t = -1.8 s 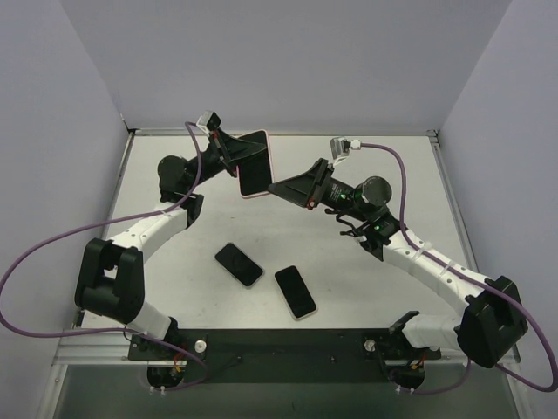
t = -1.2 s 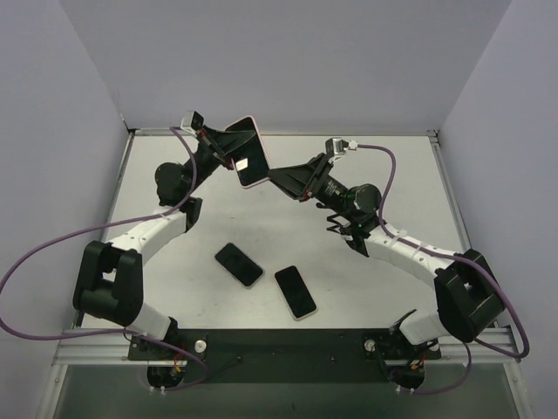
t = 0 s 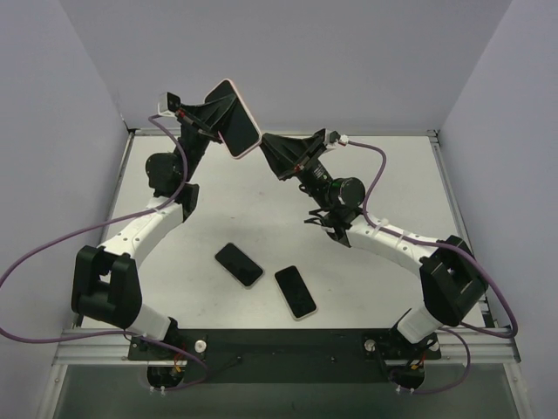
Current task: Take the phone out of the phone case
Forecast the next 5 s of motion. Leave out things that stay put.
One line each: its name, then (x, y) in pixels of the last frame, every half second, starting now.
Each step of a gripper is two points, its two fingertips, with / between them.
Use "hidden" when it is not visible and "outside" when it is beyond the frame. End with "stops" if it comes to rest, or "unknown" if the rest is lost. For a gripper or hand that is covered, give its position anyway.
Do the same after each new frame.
pink phone case: (233, 119) (233, 120) (235, 139) (252, 165) (261, 174) (275, 176) (298, 161) (295, 162) (292, 163) (294, 162) (287, 156)
black phone with teal edge: (233, 118) (233, 120) (235, 139) (252, 165) (261, 174) (275, 176) (298, 161) (295, 162) (292, 163) (294, 162) (287, 155)
robot's left gripper: (238, 96)/(234, 94) (237, 95)/(232, 93) (244, 118)/(240, 116) (271, 152)/(269, 149) (277, 160)/(275, 157) (276, 168)/(272, 151) (274, 199)/(271, 184) (275, 180)/(272, 171) (279, 182)/(277, 174) (278, 180)/(278, 179) (272, 169)/(272, 167)
robot's right gripper: (261, 137)/(259, 139) (251, 164)/(251, 164) (285, 164)/(284, 172) (267, 178)/(279, 176) (263, 171)/(265, 172) (282, 175)/(282, 176) (304, 159)/(304, 160) (299, 162)/(299, 164) (299, 163)/(298, 164) (300, 162)/(300, 164) (290, 158)/(289, 160)

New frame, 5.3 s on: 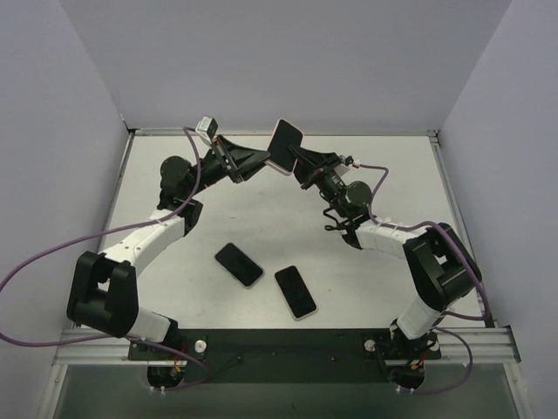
pink phone case: (283, 147) (282, 143) (280, 142) (277, 137) (273, 131) (269, 132) (267, 135) (266, 137) (267, 138) (266, 138) (269, 144)
black phone with teal edge: (283, 146) (282, 142) (281, 141) (277, 136) (274, 130) (270, 131) (268, 134) (267, 136) (267, 137) (266, 137) (269, 142)
robot's left gripper: (271, 155)/(270, 152) (271, 150)/(269, 146) (270, 146)/(267, 143) (268, 141)/(265, 137) (262, 131)/(258, 126) (259, 135)/(255, 131) (257, 139)/(250, 132) (258, 143)/(249, 134) (257, 146)/(257, 146) (255, 144)/(255, 143) (228, 171)/(218, 160)
robot's right gripper: (288, 149)/(286, 151) (286, 146)/(284, 148) (284, 146)/(282, 148) (281, 141)/(279, 143) (275, 133)/(273, 135) (272, 135)/(270, 137) (270, 137)/(268, 139) (271, 138)/(269, 141) (270, 139)/(268, 141) (269, 137)/(267, 140) (277, 142)/(276, 145)

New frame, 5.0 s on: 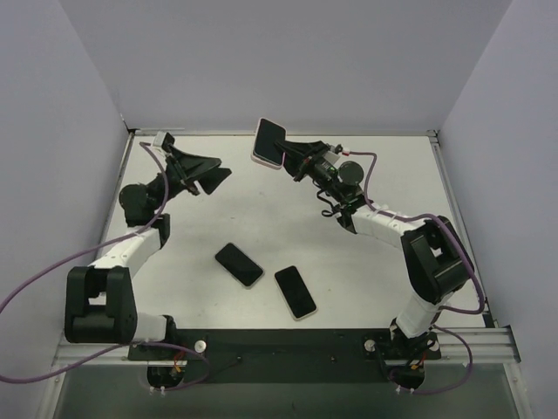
pink phone case: (269, 144) (269, 147) (268, 149) (266, 150) (266, 148) (267, 143) (268, 138) (269, 136) (267, 137) (260, 142) (256, 157)
black phone with teal edge: (269, 142) (269, 145) (268, 147) (266, 149) (266, 147) (267, 141) (268, 137) (269, 135) (267, 135) (260, 139) (256, 153)
robot's left gripper: (231, 170)/(221, 159) (240, 165)/(243, 158) (247, 172)/(252, 162) (249, 168)/(251, 161) (251, 164)/(252, 161) (254, 163)/(255, 161) (255, 159)/(256, 156) (258, 162)/(258, 159) (260, 166)/(261, 164) (258, 167)/(259, 162) (253, 159)/(254, 157)
robot's right gripper: (275, 142)/(274, 145) (277, 146)/(276, 148) (273, 148)/(271, 150) (272, 149)/(270, 151) (270, 146)/(269, 149) (271, 141)/(270, 143) (272, 135)/(271, 137) (272, 133)/(271, 135) (272, 129)/(271, 132) (263, 135)/(262, 139) (253, 143)/(252, 146)

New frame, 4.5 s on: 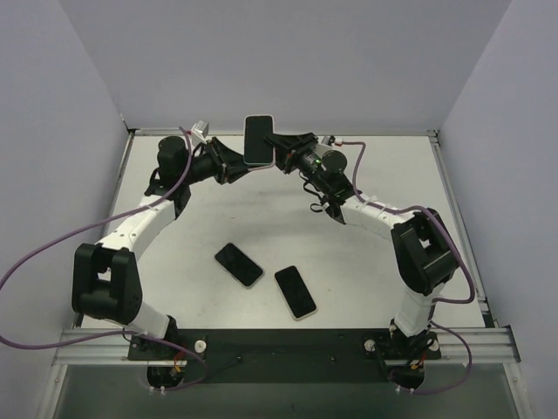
pink phone case: (259, 143) (256, 158) (252, 172) hidden hidden hidden hidden hidden (256, 189) (241, 181) (237, 181)
black phone with teal edge: (259, 140) (256, 154) (253, 168) hidden hidden hidden hidden hidden hidden hidden hidden
robot's left gripper: (257, 166)/(258, 161) (253, 161)/(254, 158) (246, 173)/(247, 171) (255, 197)/(257, 195) (255, 199)/(257, 196) (256, 197)/(258, 195) (256, 197)/(258, 194) (256, 196)/(258, 194) (254, 198)/(256, 196) (240, 193)/(242, 190) (234, 197)/(235, 195)
robot's right gripper: (262, 136)/(261, 140) (254, 145)/(253, 149) (262, 189)/(270, 195) (245, 216)/(261, 202) (255, 215)/(266, 201) (258, 201)/(269, 188) (254, 196)/(262, 186) (254, 192)/(258, 186) (266, 185)/(267, 184) (322, 155)/(324, 155) (374, 188)/(376, 188)

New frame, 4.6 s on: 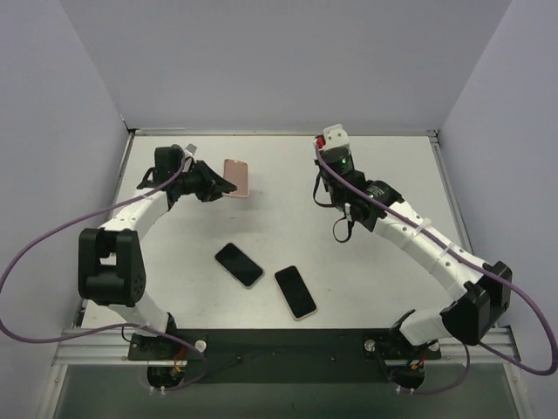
pink phone case: (235, 178) (238, 181) (240, 185) stops
black phone in cream case: (296, 292) (296, 292) (296, 292) (296, 292) (296, 292) (296, 292) (296, 292) (294, 292) (293, 288) (288, 271) (282, 258)
robot's left gripper: (235, 190)/(237, 187) (233, 197)/(235, 194) (234, 199)/(253, 186) (214, 184)/(238, 175) (202, 232)/(226, 222) (206, 232)/(230, 221) (211, 237)/(235, 226) (219, 243)/(241, 232) (226, 246)/(246, 235) (257, 262)/(273, 250) (277, 257)/(281, 252)
robot's right gripper: (336, 167)/(337, 167) (380, 190)/(382, 190) (366, 202)/(379, 199) (340, 199)/(369, 196) (284, 275)/(312, 264) (280, 300)/(307, 287) (280, 298)/(307, 285) (279, 295)/(303, 285) (281, 292)/(303, 283) (272, 271)/(295, 263) (268, 266)/(290, 260)

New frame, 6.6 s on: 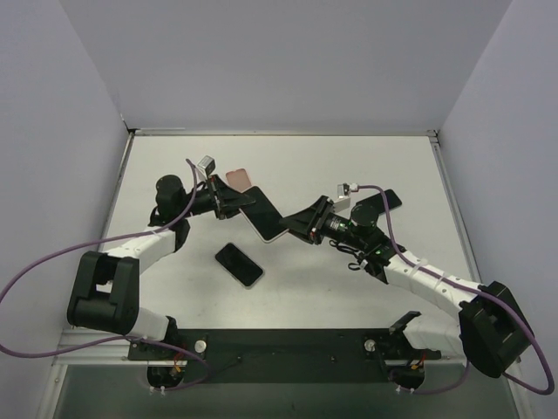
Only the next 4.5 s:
black phone in cream case: (263, 214) (261, 212) (260, 210) (259, 205) (254, 182) (250, 164) (251, 169) (258, 182) (269, 201) (276, 213)
robot's left gripper: (255, 202)/(255, 200) (254, 201)/(254, 199) (252, 199)/(252, 196) (252, 198)/(251, 196) (246, 172)/(245, 169) (239, 149)/(237, 147) (239, 144)/(237, 142) (254, 178)/(253, 176) (273, 197)/(273, 195) (278, 198)/(278, 197)
robot's right gripper: (281, 221)/(282, 223) (282, 221)/(282, 222) (281, 217)/(281, 219) (282, 216)/(282, 217) (279, 190)/(278, 192) (277, 168)/(275, 170) (268, 199)/(268, 200) (303, 170)/(305, 179) (278, 207)/(286, 210) (274, 209)/(275, 209)

